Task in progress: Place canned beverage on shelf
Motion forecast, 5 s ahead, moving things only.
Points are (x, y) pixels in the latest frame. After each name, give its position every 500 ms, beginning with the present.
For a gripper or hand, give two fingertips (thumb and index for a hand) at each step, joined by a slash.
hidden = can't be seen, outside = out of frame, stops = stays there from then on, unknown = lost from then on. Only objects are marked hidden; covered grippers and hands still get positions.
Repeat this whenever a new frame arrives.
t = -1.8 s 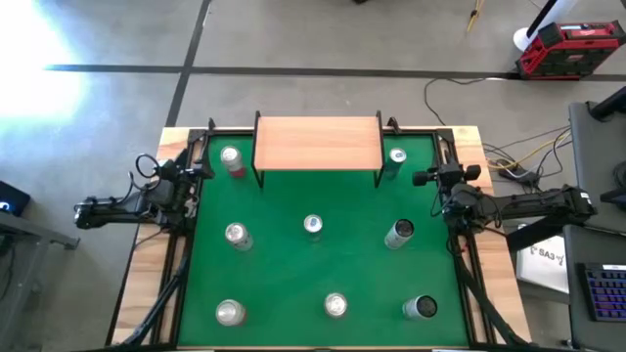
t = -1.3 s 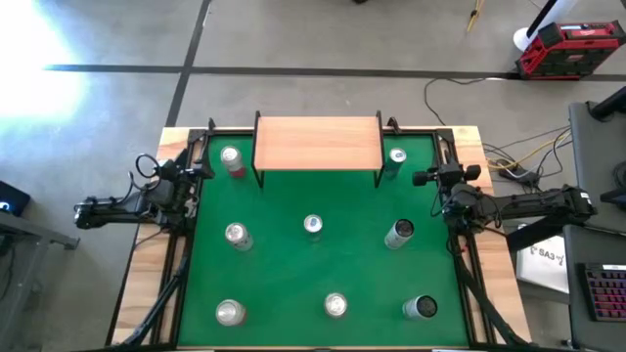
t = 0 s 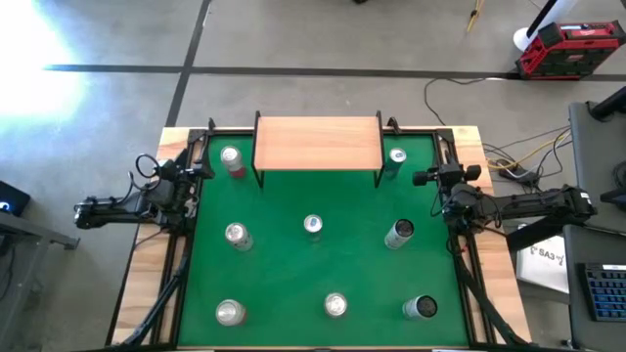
robot's right gripper: (433, 152)/(442, 151) (433, 152)/(442, 151) (431, 152)/(440, 151) (415, 155)/(421, 155) (407, 151)/(413, 149) (405, 152)/(413, 151) (405, 158)/(413, 159) (403, 166)/(411, 168) (394, 171)/(403, 174) stops

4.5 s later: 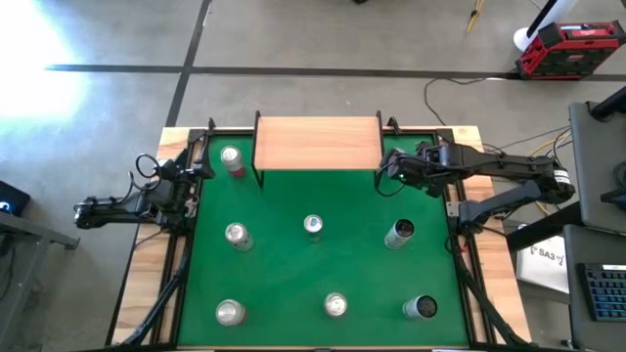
robot's right gripper: (393, 171)/(401, 175) (394, 172)/(402, 176) (394, 169)/(402, 173) (393, 169)/(407, 174) (387, 170)/(405, 177) (388, 165)/(406, 173) (389, 156)/(407, 160) (389, 157)/(407, 157) stops

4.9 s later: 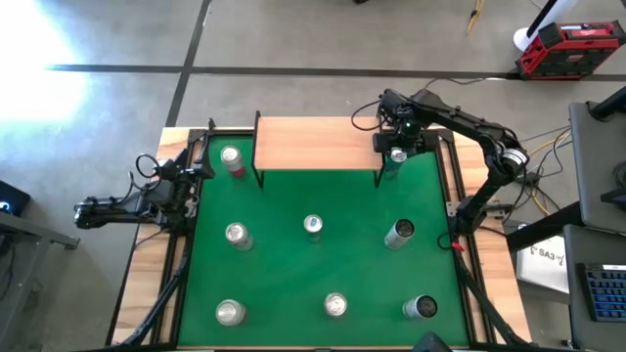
green can with silver top: (395, 163) (396, 164) (399, 170) (397, 189) (377, 197) (351, 199) (340, 200) stops
robot's right gripper: (386, 154)/(404, 154) (385, 154)/(399, 154) (392, 156)/(406, 158) (390, 181)/(405, 183) (369, 195)/(383, 194) (339, 197)/(352, 192) (325, 200)/(339, 195) (323, 201)/(337, 195) (325, 201)/(344, 192) (344, 197)/(367, 190) (379, 195)/(405, 196)

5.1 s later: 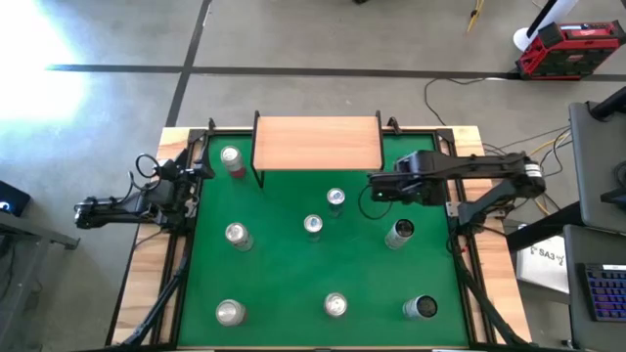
white can with black top: (399, 234) (399, 234) (399, 234) (398, 234) (389, 228) (371, 215) (362, 207) stops
robot's right gripper: (384, 199)/(410, 201) (391, 218)/(417, 222) (388, 229)/(413, 234) (389, 229)/(409, 235) (382, 226)/(399, 230) (365, 211)/(381, 212) (353, 202)/(369, 200) (349, 200)/(365, 197) (347, 204)/(369, 199) (356, 229)/(380, 223) (380, 266)/(407, 266)

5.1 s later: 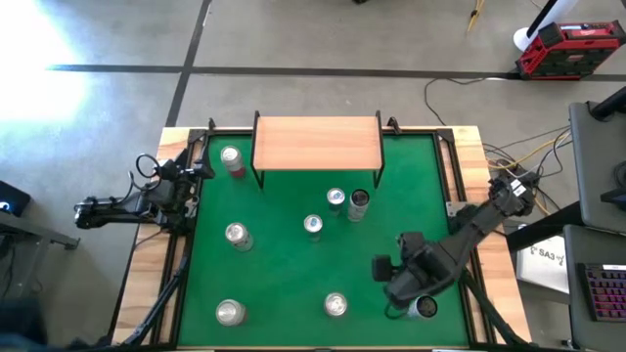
human hand: outside (77, 212)/(65, 244) (162, 24)/(158, 46) outside outside outside outside outside outside outside outside
robot's right gripper: (384, 273)/(411, 273) (407, 302)/(435, 303) (410, 309)/(440, 314) (413, 313)/(442, 321) (414, 310)/(436, 315) (404, 307)/(422, 307) (374, 277)/(389, 267) (358, 251)/(367, 235) (359, 252)/(359, 234) (357, 251)/(354, 232) (352, 249)/(353, 226)

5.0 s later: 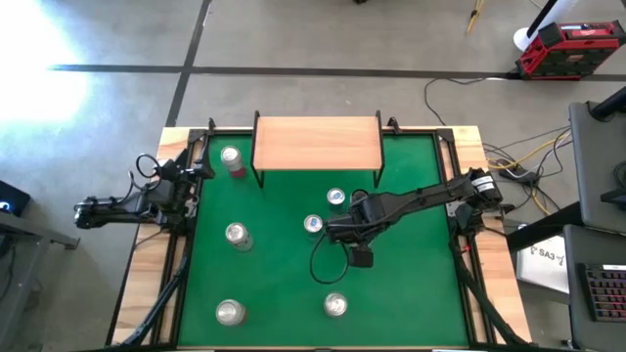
robot's right gripper: (352, 249)/(353, 226) (342, 238)/(353, 216) (333, 230)/(356, 223) (335, 226)/(358, 223) (343, 208)/(367, 206) (348, 206)/(372, 207) (352, 199)/(375, 202) (347, 197)/(370, 199) (349, 198)/(371, 201) (348, 198)/(370, 201) (350, 198)/(365, 200)

